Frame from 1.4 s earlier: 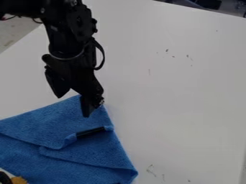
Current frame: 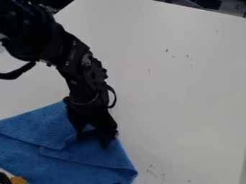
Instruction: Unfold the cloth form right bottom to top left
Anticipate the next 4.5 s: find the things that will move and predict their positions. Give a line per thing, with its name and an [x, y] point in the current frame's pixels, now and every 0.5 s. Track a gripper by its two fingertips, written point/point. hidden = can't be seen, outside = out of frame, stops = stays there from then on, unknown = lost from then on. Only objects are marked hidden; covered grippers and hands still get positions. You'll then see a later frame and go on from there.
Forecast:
blue cloth: [65, 145] [65, 145] [65, 144] [64, 140] [63, 137] [62, 135] stops
black robot gripper: [80, 132]/[104, 148] [86, 135]/[95, 140] [85, 121]/[90, 124] [81, 91]/[86, 94] [76, 71]/[80, 74] [68, 68]/[72, 70] [63, 63]/[69, 69] [61, 57]/[73, 70] [61, 51]/[75, 64] [64, 49]/[84, 61]

